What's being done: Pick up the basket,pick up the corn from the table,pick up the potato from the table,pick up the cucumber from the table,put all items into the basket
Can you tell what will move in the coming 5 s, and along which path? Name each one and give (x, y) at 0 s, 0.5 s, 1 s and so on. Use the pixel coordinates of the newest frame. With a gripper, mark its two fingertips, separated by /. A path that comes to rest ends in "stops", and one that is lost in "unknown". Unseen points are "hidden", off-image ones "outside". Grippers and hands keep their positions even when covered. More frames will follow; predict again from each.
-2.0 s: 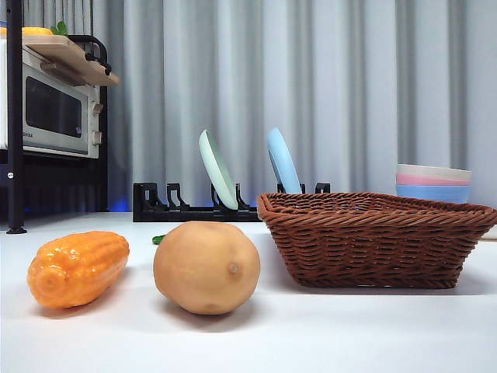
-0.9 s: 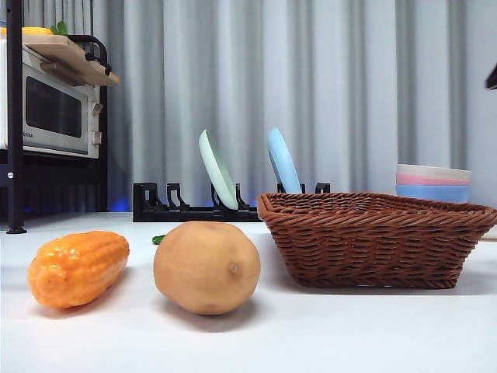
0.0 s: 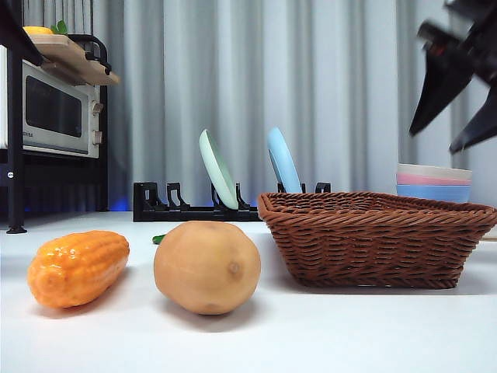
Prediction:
brown wicker basket: (377, 239) (377, 238) (397, 183) (400, 134) (399, 131) (364, 141) (318, 128) (313, 124) (317, 124) (322, 125) (324, 125)
orange-yellow corn cob: (78, 269) (78, 269) (78, 269) (78, 269) (78, 269) (78, 269) (78, 269) (78, 269) (78, 269) (78, 269) (52, 209)
green cucumber: (186, 243) (186, 243) (186, 243) (186, 243) (168, 237) (199, 10) (297, 87) hidden hidden hidden hidden
left gripper: (36, 65)/(42, 60) (37, 70)/(43, 64) (91, 133)/(134, 104) (149, 255)/(196, 241) (161, 242)/(189, 236) outside (287, 90)/(327, 89) (245, 101)/(323, 89) (59, 73)/(146, 69) (42, 213)/(127, 202) (31, 205)/(81, 195)
right gripper: (411, 134)/(451, 152) (406, 227)/(429, 234) (420, 148)/(429, 152) (430, 97)/(438, 102) (429, 95)/(436, 99) (386, 115)/(394, 120) (347, 104)/(355, 109) (347, 100)/(354, 105) (349, 100)/(357, 104) (353, 101)/(361, 105) (354, 101)/(362, 106)

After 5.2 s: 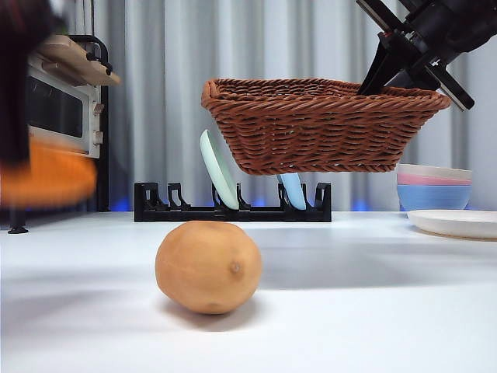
brown wicker basket: (324, 125) (310, 128) (296, 135) (307, 140) (335, 134) (356, 126) (358, 128) (354, 132) (309, 133) (278, 137) (290, 177)
orange-yellow corn cob: (37, 174) hidden (235, 90) (257, 128) (295, 124) (315, 117) (316, 119) (310, 121) hidden hidden hidden
tan potato: (207, 267) (207, 267) (207, 267) (207, 267) (207, 267) (207, 267) (199, 265) (212, 93) (221, 4) (215, 64) (228, 143)
left gripper: (19, 175)/(50, 167) outside (218, 91)/(273, 87) (228, 123)/(286, 120) outside (145, 165)/(252, 124) (162, 259)/(263, 243) outside (194, 16)/(252, 4) (191, 69)/(250, 66) outside
right gripper: (354, 101)/(362, 106) (341, 103)/(349, 107) (327, 109)/(335, 114) (338, 115)/(345, 119) (366, 112)/(374, 117) (387, 106)/(394, 111) (388, 108)/(396, 112) (384, 110)/(392, 114) (341, 104)/(349, 109) (313, 103)/(320, 107) (327, 147)/(336, 151)

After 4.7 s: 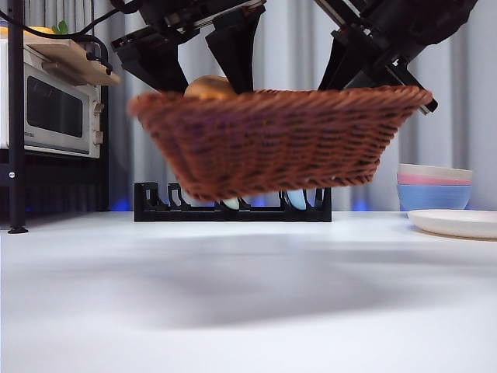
brown wicker basket: (278, 141) (297, 201) (310, 239) stops
tan potato: (211, 102) (239, 169) (259, 212) stops
right gripper: (313, 105)/(321, 110) (336, 174)/(345, 178) (348, 183)/(374, 196) (371, 71)/(402, 88) outside outside outside outside outside outside outside

